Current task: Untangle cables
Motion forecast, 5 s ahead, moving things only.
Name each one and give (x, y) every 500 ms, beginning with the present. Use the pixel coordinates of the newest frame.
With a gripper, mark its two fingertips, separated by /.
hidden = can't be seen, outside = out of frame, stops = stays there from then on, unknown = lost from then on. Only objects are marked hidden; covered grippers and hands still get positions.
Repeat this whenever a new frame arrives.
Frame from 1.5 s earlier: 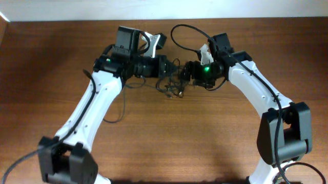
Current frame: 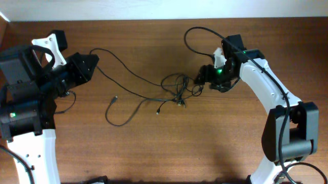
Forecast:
long black cable: (137, 81) (138, 78) (139, 76) (129, 62) (112, 50) (100, 47) (91, 50) (99, 44) (98, 40) (105, 42) (108, 42)
thick dark grey USB cable: (148, 101) (147, 102) (147, 102) (147, 97) (146, 95) (145, 95) (145, 98) (144, 98) (144, 106) (145, 111) (145, 111)
thin short black cable: (182, 95) (181, 96) (180, 97) (182, 96) (179, 93) (176, 92) (176, 94) (173, 95) stops
robot's left gripper: (97, 58)/(97, 58) (87, 65)/(87, 65) (109, 45)/(109, 45) (91, 32)/(91, 32) (64, 9)/(64, 9) outside (44, 1)/(44, 1) outside outside outside outside
robot's right gripper: (195, 82)/(209, 87) (180, 80)/(193, 82) (178, 87)/(195, 89) (190, 87)/(208, 91) (191, 87)/(208, 91) (194, 88)/(212, 92) (192, 89)/(213, 94) (178, 79)/(198, 81) (157, 91)/(176, 90) (166, 89)/(185, 91) (166, 90)/(185, 91)

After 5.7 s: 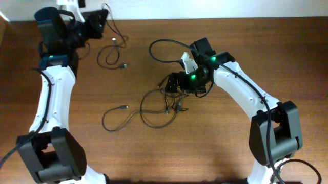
long black cable: (112, 45) (116, 66) (113, 72) (110, 75) (109, 75) (109, 75) (110, 71) (118, 58) (130, 42) (127, 34) (138, 38)
robot's left gripper: (110, 15)/(110, 15) (99, 60)/(99, 60) (84, 72)/(93, 69) (77, 75)/(96, 69) (72, 76)/(92, 72) (79, 80)/(92, 79) (83, 81)/(83, 81) outside outside outside outside
robot's right gripper: (166, 90)/(185, 91) (166, 91)/(186, 92) (166, 91)/(186, 92) (167, 91)/(186, 92) (167, 91)/(187, 92) (167, 91)/(187, 92) (167, 91)/(187, 92) (167, 91)/(187, 92) (168, 92)/(188, 93) (190, 85)/(209, 91) (193, 84)/(212, 91)

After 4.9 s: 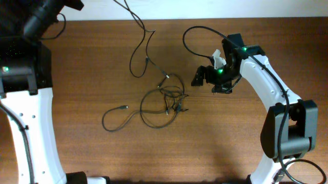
long black cable: (141, 41) (126, 25) (122, 23) (89, 35) (55, 47) (56, 47) (57, 47) (57, 46) stops
robot's left gripper: outside outside outside (19, 6)/(26, 5) outside/(11, 40) (11, 58)/(34, 48) (23, 82)/(33, 63) (26, 77)/(32, 57) (26, 76)/(32, 57) (23, 55)/(23, 55) (24, 61)/(34, 53)

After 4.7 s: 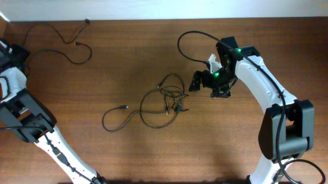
long black cable: (57, 44) (58, 44) (58, 44) (58, 43) (57, 42) (59, 39) (61, 38) (56, 38) (49, 39) stops
robot's left gripper: (19, 51)/(24, 45) (22, 67)/(37, 62) (14, 60)/(32, 62) (20, 62)/(34, 65) (24, 63)/(24, 63) (12, 33)/(12, 33) (23, 48)/(47, 53) (41, 35)/(61, 33) (101, 26)/(111, 20) (111, 49)/(133, 45) (104, 73)/(132, 72)
robot's right gripper: (190, 90)/(210, 96) (190, 89)/(210, 94) (190, 89)/(210, 94) (190, 90)/(210, 96) (190, 90)/(211, 96) (191, 92)/(211, 98) (191, 92)/(211, 98) (191, 92)/(211, 98) (207, 82)/(226, 90) (223, 90)/(248, 95) (216, 98)/(240, 100)

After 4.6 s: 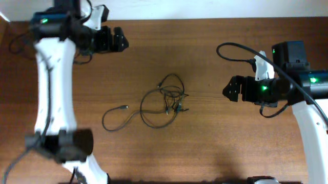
thick dark grey USB cable: (145, 111) (145, 111) (145, 111) (145, 111) (145, 111) (145, 111) (155, 107) (171, 101) (182, 98) (184, 101) (184, 101)
thin short black cable: (172, 94) (172, 94) (172, 94) (172, 94) (172, 94) (172, 93) (182, 88) (198, 80) (201, 86) (188, 105) (190, 105)
robot's left gripper: (105, 48)/(129, 45) (106, 78)/(133, 77) (120, 98)/(143, 93) (117, 93)/(140, 88) (117, 92)/(140, 87) (117, 89)/(140, 84) stops
robot's right gripper: (224, 92)/(249, 97) (211, 98)/(235, 99) (192, 92)/(214, 95) (175, 90)/(189, 89) (172, 101)/(186, 103) (171, 94)/(182, 97) (181, 100)/(181, 100) (196, 66)/(196, 66) (196, 58)/(197, 58) (209, 67)/(221, 69) (179, 103)/(201, 100)

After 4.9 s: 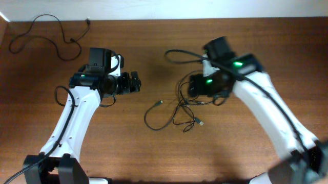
thin short black cable: (188, 106) (198, 100) (208, 94) (218, 88) (209, 90) (199, 93) (190, 95) (190, 86) (190, 77) (183, 82) (194, 62)
robot's left gripper: (117, 88)/(140, 83) (117, 88)/(140, 83) (118, 86)/(140, 81) (120, 85)/(142, 80) (143, 83)/(160, 85) (148, 88)/(167, 93) (162, 98)/(177, 106) (170, 101)/(177, 106) (184, 80)/(184, 80) (181, 59)/(181, 59) (183, 40)/(183, 40)
robot's right gripper: (187, 94)/(208, 94) (185, 112)/(192, 111) (198, 72)/(199, 72) (219, 58)/(219, 58) (197, 58)/(197, 58) (197, 56)/(220, 59) (219, 54)/(248, 62) (220, 56)/(248, 64) (220, 56)/(249, 64) (212, 52)/(239, 59) (197, 61)/(218, 60)

